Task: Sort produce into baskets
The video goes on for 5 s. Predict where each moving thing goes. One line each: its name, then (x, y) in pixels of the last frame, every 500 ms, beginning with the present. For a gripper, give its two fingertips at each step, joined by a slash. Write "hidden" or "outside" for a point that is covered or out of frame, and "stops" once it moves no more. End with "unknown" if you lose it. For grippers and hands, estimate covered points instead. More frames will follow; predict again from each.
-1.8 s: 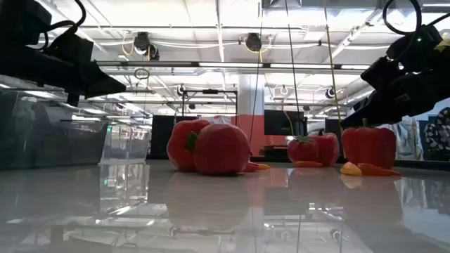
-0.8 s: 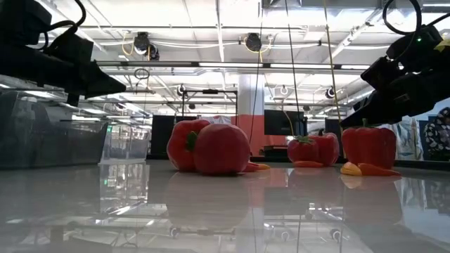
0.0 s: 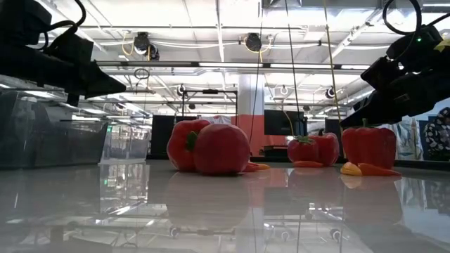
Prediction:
robot's left gripper: (124, 89)/(125, 88) (124, 89)/(125, 88) (124, 90)/(125, 88) (124, 90)/(125, 88) (124, 89)/(125, 88) (124, 89)/(125, 88) (124, 86)/(125, 84) (120, 37)/(120, 35) (140, 24)/(141, 23) (152, 54)/(153, 51) (155, 35)/(156, 29)
robot's right gripper: (339, 126)/(339, 126) (339, 126)/(339, 126) (339, 126)/(339, 126) (339, 126)/(339, 126) (339, 126)/(339, 126) (339, 126)/(339, 126) (327, 93)/(327, 93) (317, 64)/(317, 64) (301, 68)/(302, 68) (311, 77)/(317, 84) (322, 92)/(337, 99)

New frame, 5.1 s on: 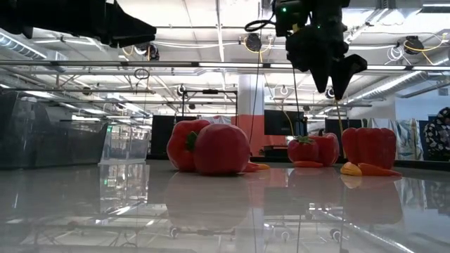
red bell pepper: (368, 148) (368, 148) (368, 148) (368, 148) (368, 146) (336, 126) (246, 86) (167, 73) (136, 98) (117, 122) (115, 146)
robot's left gripper: (155, 36)/(156, 29) (155, 37)/(156, 30) (155, 36)/(156, 30) (155, 36)/(156, 30) (155, 38)/(156, 32) (140, 56)/(143, 55) (102, 66)/(120, 72) (91, 69)/(111, 75) (86, 68)/(107, 75) stops
robot's right gripper: (323, 95)/(338, 101) (321, 100)/(332, 105) (334, 110)/(350, 114) (353, 139)/(371, 140) (362, 155)/(378, 155) (346, 126)/(357, 130) (216, 65)/(228, 79) (156, 66)/(167, 79) (116, 92)/(131, 103) (108, 104)/(124, 111) (110, 101)/(130, 110)

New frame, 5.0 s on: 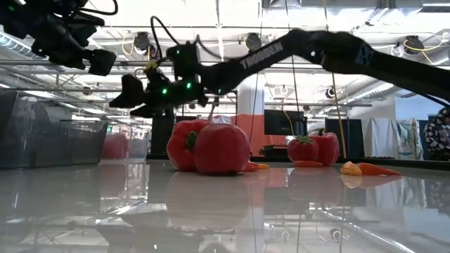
robot's left gripper: (86, 68)/(107, 74) (94, 71)/(114, 76) (138, 70)/(145, 64) (139, 72)/(145, 66) (141, 65)/(148, 60) (145, 59)/(152, 54) (150, 69)/(157, 67) (152, 71)/(159, 69) (129, 41)/(136, 34) (111, 52)/(125, 48) (111, 52)/(125, 48)
robot's right gripper: (110, 101)/(130, 110) (156, 87)/(172, 96) (235, 83)/(243, 92) (256, 87)/(260, 96) (300, 91)/(306, 95) (321, 110)/(328, 113) (311, 121)/(327, 124) (307, 124)/(327, 126) (306, 124)/(327, 124) (306, 130)/(329, 129) (309, 130)/(324, 129)

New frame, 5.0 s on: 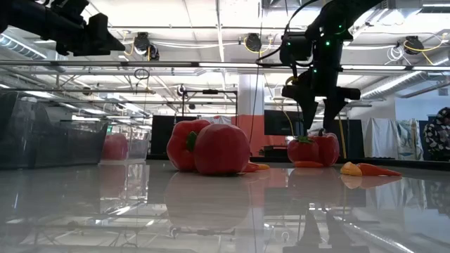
red bell pepper: (323, 150) (323, 150) (323, 150) (321, 150) (274, 110) (192, 89) (136, 95) (120, 126) (120, 141) (124, 143) (127, 145)
robot's left gripper: (111, 52)/(125, 48) (111, 52)/(125, 48) (111, 52)/(125, 48) (111, 52)/(125, 48) (111, 52)/(125, 48) (111, 52)/(125, 48) (110, 53)/(124, 50) (108, 53)/(123, 52) (108, 54)/(123, 52) (109, 52)/(124, 50) (133, 25)/(131, 11)
robot's right gripper: (309, 130)/(324, 129) (312, 128)/(320, 127) (317, 138)/(326, 137) (321, 137)/(322, 137) (275, 96)/(276, 96) (191, 71)/(191, 71) (138, 89)/(139, 90) (134, 103)/(139, 106) (148, 88)/(154, 96) (206, 80)/(213, 87) (237, 63)/(247, 70)

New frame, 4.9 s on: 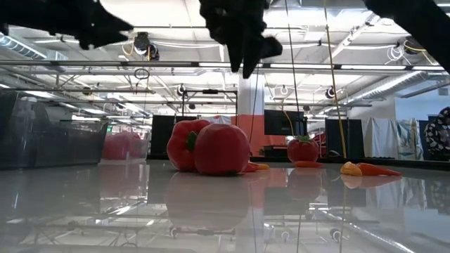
red bell pepper: (192, 145) (192, 145) (192, 145) (192, 145) (192, 145) (192, 145) (192, 145) (193, 144) (189, 144) (155, 113) (139, 98)
robot's left gripper: (130, 35)/(134, 25) outside outside (133, 9)/outside (138, 19)/outside (137, 50)/(134, 39) (140, 50)/(137, 40) (141, 52)/(139, 42) (132, 65)/(139, 62) (102, 69)/(119, 74) (90, 70)/(110, 74)
robot's right gripper: (236, 71)/(246, 77) (247, 26)/(264, 35) (212, 31)/(230, 37) (179, 68)/(215, 82) (172, 96)/(209, 106) (171, 120)/(212, 127) (173, 121)/(218, 127) (170, 148)/(216, 154) (168, 151)/(206, 156) (130, 107)/(158, 121) (126, 82)/(145, 97)

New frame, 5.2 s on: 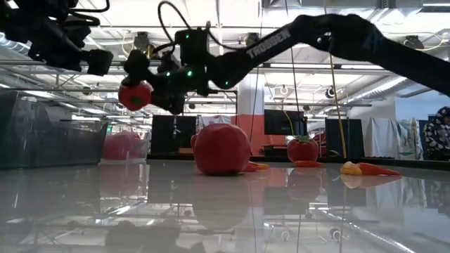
red bell pepper: (135, 95) (120, 108) (96, 124) stops
red bell pepper: (204, 148) (204, 148) (204, 148) (204, 148) (204, 148) (202, 149) (200, 150) (197, 150) (187, 150) stops
robot's left gripper: (83, 70)/(104, 74) (88, 69)/(109, 71) (87, 69)/(108, 71) (96, 71)/(115, 73) (117, 71)/(132, 70) stops
robot's right gripper: (123, 83)/(140, 99) (107, 92)/(126, 108) (106, 96)/(128, 111) (144, 86)/(165, 97) (188, 117)/(211, 122) (186, 135)/(210, 138) (183, 142)/(208, 144) (183, 143)/(204, 144) (173, 138)/(188, 140) (172, 124)/(183, 126) (168, 123)/(186, 128)

